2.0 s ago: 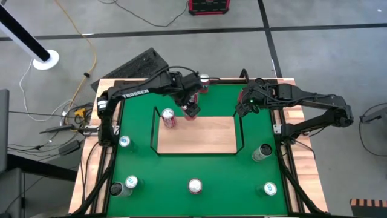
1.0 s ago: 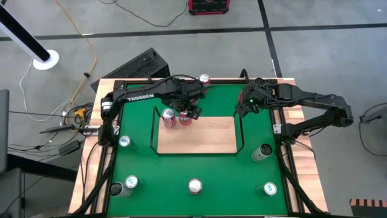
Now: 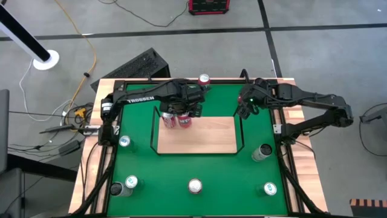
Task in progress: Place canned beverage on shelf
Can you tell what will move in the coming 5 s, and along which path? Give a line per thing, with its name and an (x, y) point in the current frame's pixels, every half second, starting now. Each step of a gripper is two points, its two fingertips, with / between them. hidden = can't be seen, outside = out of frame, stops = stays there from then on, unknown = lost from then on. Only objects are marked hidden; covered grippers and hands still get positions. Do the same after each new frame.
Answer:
robot's left gripper: (179, 113)/(191, 115) (183, 114)/(194, 116) (183, 113)/(193, 115) (183, 113)/(195, 117) (183, 113)/(196, 116) (182, 113)/(195, 116) (182, 112)/(195, 115) (180, 87)/(193, 91) (134, 73)/(148, 81) (141, 93)/(148, 104) (133, 98)/(136, 110)
robot's right gripper: (238, 102)/(245, 92) (238, 101)/(245, 91) (238, 101)/(245, 91) (238, 101)/(245, 92) (238, 101)/(245, 92) (238, 101)/(245, 92) (238, 101)/(245, 92) (238, 102)/(245, 92) (232, 103)/(239, 94) (228, 118)/(235, 108) (228, 125)/(235, 115)

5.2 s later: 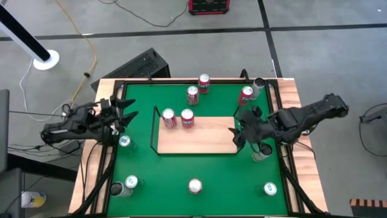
robot's left gripper: (135, 100)/(138, 111) (139, 104)/(141, 115) (133, 97)/(140, 107) (132, 98)/(137, 108) (128, 97)/(134, 108) (128, 97)/(134, 108) (128, 97)/(134, 108) (133, 101)/(134, 115) (143, 125)/(143, 139) (124, 127)/(128, 140) (127, 133)/(129, 146)
robot's right gripper: (229, 129)/(235, 119) (229, 139)/(235, 129) (225, 159)/(227, 146) (186, 177)/(182, 161) (149, 181)/(144, 167) (137, 186)/(132, 173) (134, 187)/(130, 174) (145, 178)/(141, 165) (190, 144)/(191, 129) (205, 145)/(208, 131) (204, 146)/(207, 132)

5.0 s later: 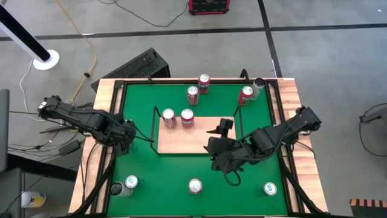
slim silver can: (128, 144) (128, 144) (128, 144) (128, 144) (133, 131) (162, 128) (187, 136) (191, 137) stops
robot's left gripper: (127, 133)/(129, 146) (127, 132)/(129, 146) (126, 136)/(128, 149) (128, 138)/(129, 147) (127, 127)/(129, 136) (157, 112)/(158, 122) (191, 132)/(188, 141) (192, 131)/(189, 140) (192, 128)/(189, 140) (180, 121)/(178, 135) (151, 107)/(151, 122)
robot's right gripper: (204, 146)/(207, 132) (204, 146)/(208, 132) (205, 146)/(208, 132) (204, 145)/(208, 131) (204, 145)/(208, 131) (210, 142)/(213, 128) (228, 130)/(233, 116) (230, 130)/(235, 116) (230, 129)/(235, 115) (228, 133)/(233, 119) (206, 148)/(207, 133)

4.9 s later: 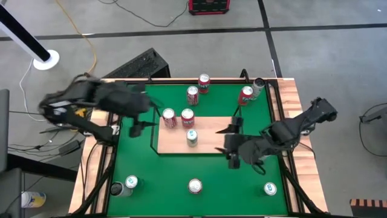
slim silver can: (192, 139) (192, 139) (192, 139) (190, 138) (190, 138) (197, 131) (202, 122) (207, 118) stops
robot's left gripper: (157, 107)/(156, 123) (137, 103)/(139, 117) (144, 114)/(144, 127) (150, 124)/(149, 136) stops
robot's right gripper: (214, 147)/(215, 132) (192, 144)/(194, 129) (190, 142)/(192, 129) (187, 140)/(190, 128) (186, 140)/(189, 129) (193, 132)/(197, 122) (197, 121)/(201, 111) (203, 115)/(209, 107) (206, 114)/(214, 107) (204, 116)/(212, 109) (203, 118)/(211, 109)

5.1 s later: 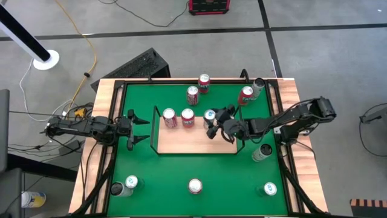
robot's right gripper: (203, 118)/(211, 109) (200, 116)/(207, 106) (204, 121)/(206, 109) (208, 117)/(209, 105) (207, 114)/(208, 102) (209, 119)/(210, 103) (208, 120)/(209, 105) (211, 123)/(208, 108) (211, 121)/(209, 106) (212, 124)/(211, 109) (210, 123)/(209, 109)

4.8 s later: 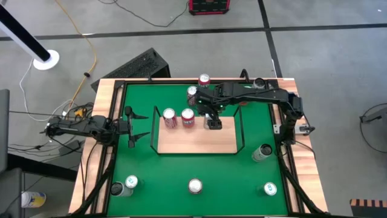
robot's right gripper: (209, 123)/(208, 108) (210, 120)/(210, 110) (208, 119)/(211, 110) (207, 118)/(213, 109) (205, 120)/(212, 111) (201, 118)/(208, 108) (207, 121)/(213, 109) (207, 133)/(208, 128) (208, 127)/(208, 127) (206, 125)/(206, 124) (205, 124)/(205, 124)

